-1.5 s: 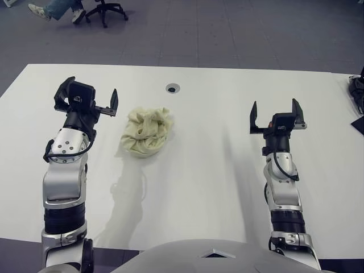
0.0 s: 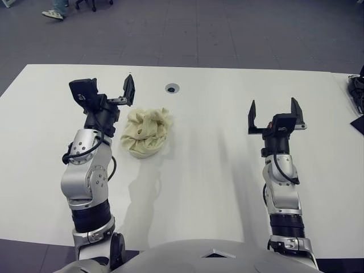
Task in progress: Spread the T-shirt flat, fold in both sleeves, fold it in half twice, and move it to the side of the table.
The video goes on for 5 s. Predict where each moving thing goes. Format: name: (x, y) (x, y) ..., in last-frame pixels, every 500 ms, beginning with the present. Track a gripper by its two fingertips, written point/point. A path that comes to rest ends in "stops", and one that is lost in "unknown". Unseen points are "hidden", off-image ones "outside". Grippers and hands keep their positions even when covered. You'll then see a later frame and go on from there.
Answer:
pale yellow T-shirt: (146, 132) (170, 138) (194, 144) (204, 146) (204, 146) (204, 146) (202, 145) (209, 140) (209, 148) stops
left gripper: (94, 79)/(130, 74) (129, 93)/(156, 102) (165, 107)/(182, 130) (165, 96)/(184, 125) (144, 71)/(172, 100) (150, 75)/(176, 104) (146, 76)/(172, 105) (164, 36)/(195, 65) (210, 106)/(208, 143) (217, 113)/(211, 141) (219, 122)/(216, 135)
right gripper: (254, 100)/(292, 97) (247, 100)/(285, 95) (241, 100)/(278, 92) (229, 130)/(258, 100) (225, 173)/(231, 148) (224, 165)/(229, 152) (232, 150)/(230, 145) (229, 123)/(226, 117) (224, 173)/(225, 169) (219, 172)/(220, 168) (217, 169)/(217, 165)

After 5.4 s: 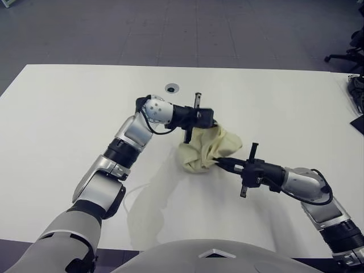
pale yellow T-shirt: (208, 148) (209, 46) (201, 31) (199, 54) (197, 110) (206, 42) (209, 44) (200, 113) (197, 133) (200, 123) (206, 89)
left gripper: (217, 123)/(217, 126) outside outside (154, 3)/(154, 7) (161, 146)/(161, 151) outside (162, 27)/(161, 32) (160, 121)/(160, 126) (152, 126)/(152, 130) (149, 92)/(148, 96) (154, 57)/(153, 62)
right gripper: (215, 163)/(214, 159) (276, 8)/(282, 3) outside (271, 23)/(274, 18) (249, 140)/(251, 136) outside (276, 15)/(279, 10) (257, 116)/(260, 112) (254, 120)/(257, 117) (261, 85)/(263, 81) (272, 55)/(274, 50)

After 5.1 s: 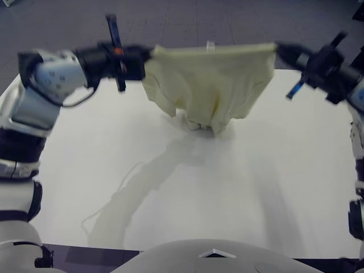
pale yellow T-shirt: (208, 82) (199, 171) (198, 182) (198, 183) (198, 184) (198, 184) (198, 184) (199, 182) (200, 184) (198, 188) (198, 188)
left gripper: (155, 50)/(154, 55) (153, 200)/(153, 205) (162, 205)/(160, 216) (172, 127)/(180, 150) (180, 90)/(191, 119) (171, 108)/(181, 133) (168, 108)/(178, 134) (166, 112)/(177, 138) (161, 120)/(173, 145) (155, 121)/(169, 147) (161, 91)/(175, 117)
right gripper: (275, 49)/(276, 43) (258, 202)/(259, 198) (255, 200)/(253, 189) (236, 152)/(243, 131) (222, 122)/(233, 96) (229, 99)/(247, 71) (225, 116)/(240, 90) (240, 118)/(256, 94) (247, 115)/(264, 91) (234, 112)/(251, 87) (223, 121)/(232, 94)

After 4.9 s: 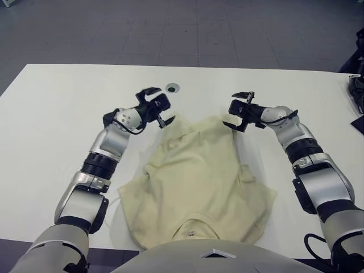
pale yellow T-shirt: (198, 188) (197, 185) (204, 182) (197, 173) (191, 167) (197, 166) (204, 162) (205, 160) stops
left gripper: (162, 89)/(175, 115) (161, 99)/(173, 124) (160, 109)/(174, 133) (143, 99)/(161, 121) (111, 67)/(140, 88) (109, 47)/(145, 72) (118, 60)/(153, 86) (93, 113)/(130, 116) (125, 175)/(138, 172) (137, 174)/(141, 174) (148, 170)/(151, 171)
right gripper: (222, 122)/(231, 96) (227, 116)/(234, 90) (239, 118)/(249, 92) (234, 113)/(249, 86) (222, 119)/(241, 93) (228, 132)/(245, 108) (240, 125)/(261, 101) (288, 69)/(338, 50) (298, 79)/(346, 65) (289, 81)/(335, 65) (282, 87)/(325, 70)

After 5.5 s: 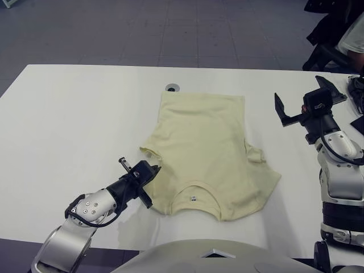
left gripper: (158, 165)/(161, 167) (162, 168)/(165, 174) (167, 171)/(169, 181) (160, 160)/(167, 170) (146, 140)/(162, 147) (131, 119)/(156, 125) (125, 112)/(153, 117) (126, 114)/(153, 119) (126, 114)/(154, 120) (127, 115)/(155, 121) (133, 127)/(152, 138)
right gripper: (275, 93)/(316, 76) (271, 98)/(311, 82) (268, 103)/(306, 88) (267, 118)/(299, 107) (269, 141)/(291, 134) (272, 164)/(283, 161) (274, 171)/(278, 170) (264, 170)/(267, 168) (247, 171)/(250, 167) (229, 171)/(234, 165) (231, 178)/(234, 168)

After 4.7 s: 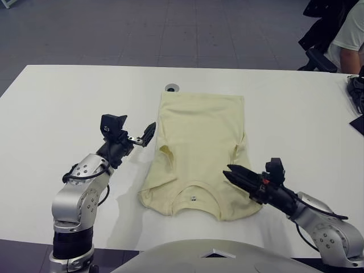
pale yellow T-shirt: (201, 158) (201, 158) (201, 158) (201, 158) (201, 158) (201, 159) (198, 156) (191, 163) (189, 152) (190, 141) (189, 141)
left gripper: (127, 115)/(155, 122) (136, 135)/(151, 148) (145, 155)/(146, 175) (152, 173)/(142, 196) (151, 184)/(144, 195) (150, 189)/(146, 193) (132, 175)/(135, 183) (123, 159)/(126, 168) (136, 122)/(140, 129) (143, 110)/(147, 115) (138, 107)/(149, 112)
right gripper: (222, 171)/(227, 165) (237, 182)/(239, 170) (251, 193)/(252, 175) (262, 202)/(261, 182) (259, 203)/(255, 195) (257, 198)/(254, 195) (272, 176)/(272, 169) (263, 147)/(265, 138) (233, 117)/(236, 111) (235, 119)/(239, 114) (231, 114)/(241, 105)

